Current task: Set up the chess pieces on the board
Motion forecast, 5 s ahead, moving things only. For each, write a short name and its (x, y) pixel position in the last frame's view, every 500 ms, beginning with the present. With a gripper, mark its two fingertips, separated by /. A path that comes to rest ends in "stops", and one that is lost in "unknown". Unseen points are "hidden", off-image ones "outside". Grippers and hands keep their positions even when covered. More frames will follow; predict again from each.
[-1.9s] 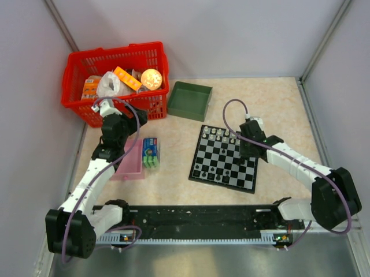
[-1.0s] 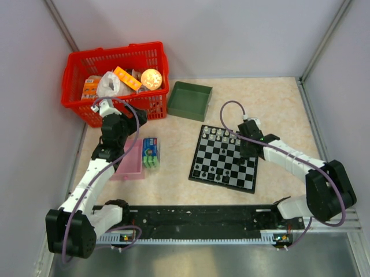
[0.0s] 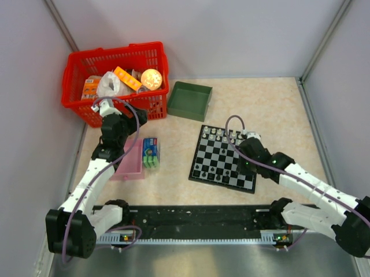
black chess pawn: (223, 151) (223, 151) (223, 151) (223, 151) (223, 151) (223, 151) (223, 151) (223, 151) (223, 151) hidden (235, 173)
robot's right gripper: (238, 169)/(239, 169) (235, 177)/(237, 177) (234, 177)/(235, 177) (233, 177)/(235, 177) (230, 173)/(237, 172) (227, 155)/(236, 154) (222, 149)/(228, 148) (221, 149)/(224, 149) (223, 148)/(224, 148) (226, 147)/(227, 147) (236, 171)/(236, 171)

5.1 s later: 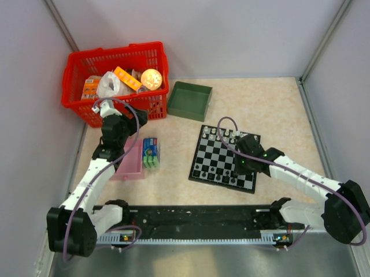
robot's right gripper: (235, 172)/(236, 172) (234, 171)/(235, 171) (235, 172)/(236, 172) (233, 172)/(237, 172) (232, 166)/(239, 165) (233, 158)/(247, 157) (237, 151)/(258, 152) (240, 153)/(251, 154) (237, 157)/(244, 157) (243, 156)/(249, 156) (245, 155)/(251, 156)

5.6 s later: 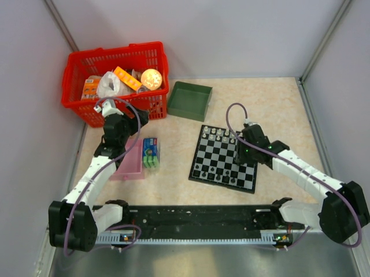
black chess knight: (239, 163) (239, 163) (239, 163) (239, 163) (238, 163) hidden hidden (242, 181) stops
robot's right gripper: (236, 158)/(243, 159) (235, 162)/(242, 162) (236, 161)/(241, 161) (236, 160)/(240, 161) (238, 161)/(238, 161) (240, 161)/(241, 161) (241, 173)/(241, 173) (242, 178)/(242, 178) stops

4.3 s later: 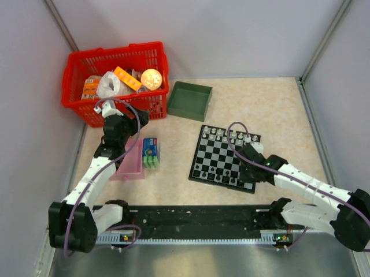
robot's right gripper: (241, 179)/(242, 179) (240, 179)/(243, 179) (241, 180)/(243, 180) (240, 180)/(241, 180) (240, 180)/(241, 181) (240, 180)/(241, 180) (240, 181)/(241, 181) (240, 181)/(241, 181) (241, 181)/(242, 181) (237, 176)/(246, 176) (243, 156)/(251, 157)

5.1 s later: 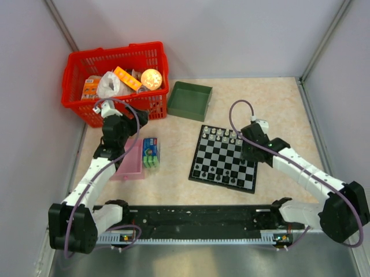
black chess pawn: hidden (248, 158) (248, 158) (248, 158) hidden hidden (243, 175) stops
robot's right gripper: (244, 155)/(252, 156) (246, 152)/(252, 153) (248, 154)/(252, 154) (246, 156)/(250, 157) (250, 156)/(251, 156) (248, 159)/(249, 159) (244, 174)/(244, 174) (241, 172)/(242, 172) (242, 173)/(243, 173) (240, 174)/(244, 174) (242, 156)/(249, 157)

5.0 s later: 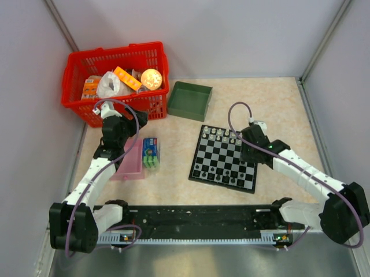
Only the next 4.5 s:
black chess rook: (243, 162) (243, 162) (243, 162) (243, 162) (243, 162) (243, 162) (243, 162) hidden (247, 180) (248, 183)
robot's right gripper: (243, 156)/(250, 157) (240, 157)/(246, 157) (241, 157)/(245, 157) (241, 158)/(245, 158) (241, 159)/(246, 159) (242, 159)/(245, 159) (243, 160)/(245, 160) (246, 165)/(248, 165) (248, 174)/(249, 175) (249, 182)/(251, 182)

